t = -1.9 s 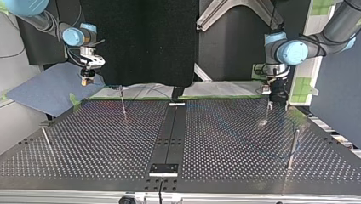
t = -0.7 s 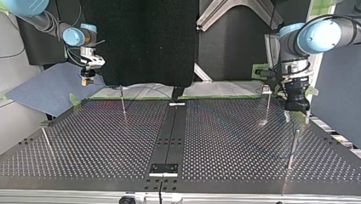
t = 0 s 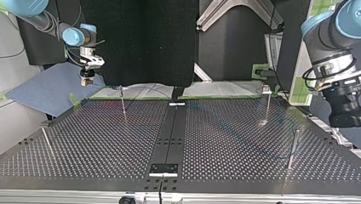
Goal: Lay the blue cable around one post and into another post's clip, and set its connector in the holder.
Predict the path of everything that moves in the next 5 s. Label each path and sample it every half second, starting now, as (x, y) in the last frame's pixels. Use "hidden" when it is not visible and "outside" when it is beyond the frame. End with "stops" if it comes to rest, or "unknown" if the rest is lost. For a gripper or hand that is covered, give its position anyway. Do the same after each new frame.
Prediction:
robot's left gripper: (357, 141) outside (342, 145) (322, 135) (320, 132) (311, 120) (308, 112) (308, 109) (309, 107) stops

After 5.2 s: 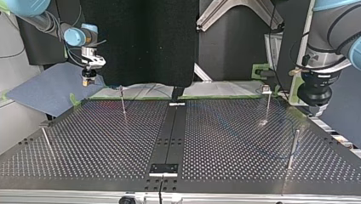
robot's left gripper: (311, 108) (311, 108) (295, 105) (260, 96) (231, 82) (212, 71) (191, 77) (176, 72) (167, 59) (157, 67) (155, 84)

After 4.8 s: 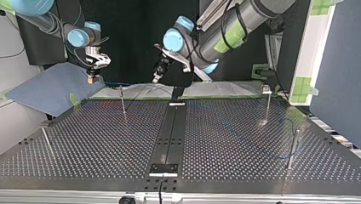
robot's left gripper: (156, 78) (155, 89) (161, 83) (160, 82) (162, 83) (161, 84) (160, 85) (160, 85) (161, 89) (160, 91) (157, 91)

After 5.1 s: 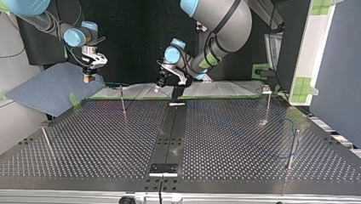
robot's left gripper: (157, 91) (156, 90) (154, 89) (154, 89) (148, 89) (131, 85) (129, 81) (131, 83) (133, 77) (132, 78) (132, 80)
robot's right gripper: (90, 79) (89, 79) (90, 79) (89, 79) (89, 78) (82, 77) (75, 80) (78, 84) (82, 83) (80, 81) (77, 80)

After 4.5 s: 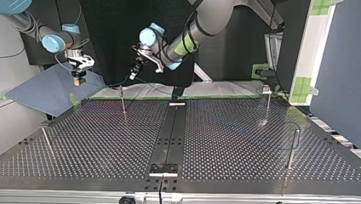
robot's left gripper: (132, 78) (132, 80) (135, 84) (137, 84) (141, 87) (140, 84) (140, 87) (140, 87) (140, 87) (140, 89) (141, 91)

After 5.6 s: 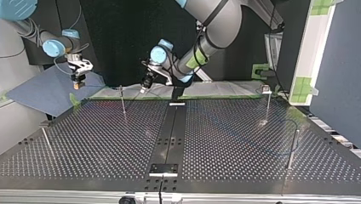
robot's left gripper: (143, 91) (141, 92) (139, 90) (134, 82) (131, 79) (132, 80) (132, 80) (133, 79) (132, 80) (138, 85) (144, 85)

